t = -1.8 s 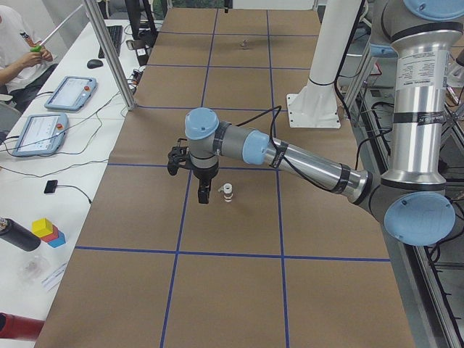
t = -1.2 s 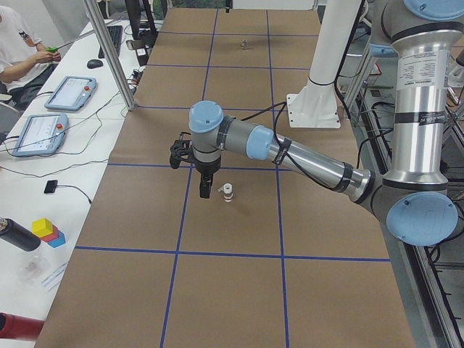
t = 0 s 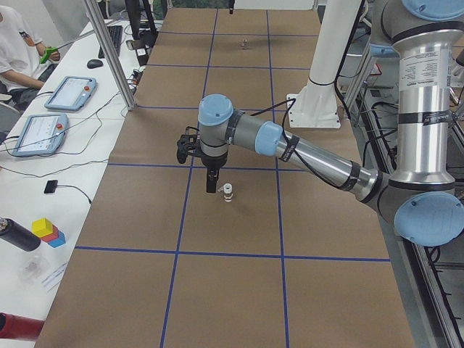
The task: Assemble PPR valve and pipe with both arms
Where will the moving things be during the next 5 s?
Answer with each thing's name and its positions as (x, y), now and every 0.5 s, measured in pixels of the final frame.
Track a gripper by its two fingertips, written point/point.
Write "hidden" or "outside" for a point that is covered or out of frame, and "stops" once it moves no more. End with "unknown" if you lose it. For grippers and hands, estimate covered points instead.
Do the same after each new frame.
white PPR valve: (228, 192) (228, 192) (228, 192) (228, 192) (228, 192) (228, 192) (228, 192) (227, 183) (225, 159) (220, 131) (215, 104)
robot's left gripper: (212, 192)/(215, 169) (216, 188)/(220, 168) (219, 186)/(223, 168) (221, 193)/(225, 175) (223, 194)/(226, 177) (224, 195)/(227, 180) (225, 194)/(227, 182) (226, 190)/(228, 183) (222, 151)/(222, 145) (222, 112)/(221, 107) (214, 96)/(213, 92)
robot's right gripper: (231, 13)/(232, 9) (232, 15)/(232, 10) (231, 18)/(230, 13) (232, 21)/(231, 17) (233, 23)/(231, 18) stops

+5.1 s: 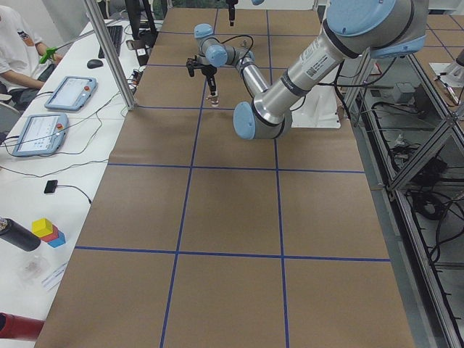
robot's left gripper: (213, 95)/(212, 91) (213, 94)/(211, 90) (211, 97)/(210, 93) (212, 98)/(211, 94) (212, 99)/(211, 95) (213, 97)/(211, 87) (218, 97)/(216, 85) (221, 109)/(221, 97) (197, 123)/(200, 110) (194, 154)/(200, 139) (197, 163)/(202, 147)
robot's right gripper: (232, 25)/(231, 20) (232, 25)/(231, 19) (232, 25)/(231, 19) (232, 25)/(231, 19) (232, 25)/(231, 19) (232, 25)/(231, 19) (232, 25)/(231, 20) (233, 25)/(232, 20) (234, 27)/(234, 21) (239, 35)/(237, 29) (241, 42)/(238, 36)

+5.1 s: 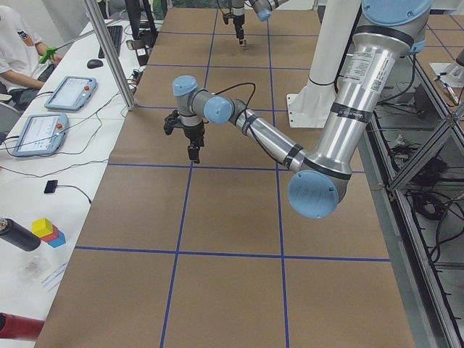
small metal pipe fitting: (244, 44) (244, 44) (244, 44) (244, 44) (241, 44) (237, 44) (229, 48) (217, 56) (209, 69) (208, 80) (210, 83)
robot's right gripper: (241, 43)/(238, 37) (244, 44)/(241, 38) (247, 43)/(245, 38) (247, 43)/(245, 39) (246, 42)/(245, 41) (243, 40)/(242, 39) (226, 43)/(226, 41) (216, 52)/(216, 50) (209, 69)/(210, 67) (209, 82)/(210, 79) (212, 86)/(213, 83)

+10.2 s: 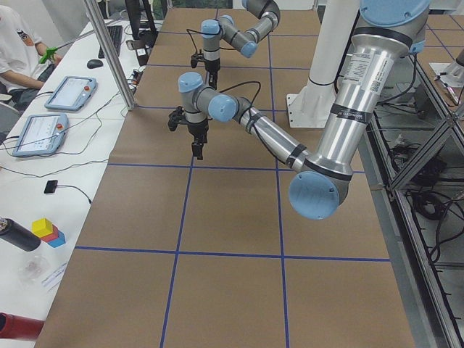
robot's left gripper: (200, 159)/(205, 144) (200, 159)/(205, 144) (200, 159)/(205, 143) (200, 159)/(205, 143) (200, 159)/(205, 143) (205, 168)/(210, 152) (203, 193)/(211, 175) (207, 205)/(214, 185) (208, 209)/(215, 188) (206, 205)/(213, 184) (205, 203)/(213, 182)
robot's right gripper: (213, 92)/(214, 89) (213, 93)/(214, 89) (213, 93)/(214, 88) (212, 91)/(214, 82) (213, 71)/(215, 63) (214, 51)/(214, 43) (218, 29)/(217, 20) (220, 16)/(220, 10) stops

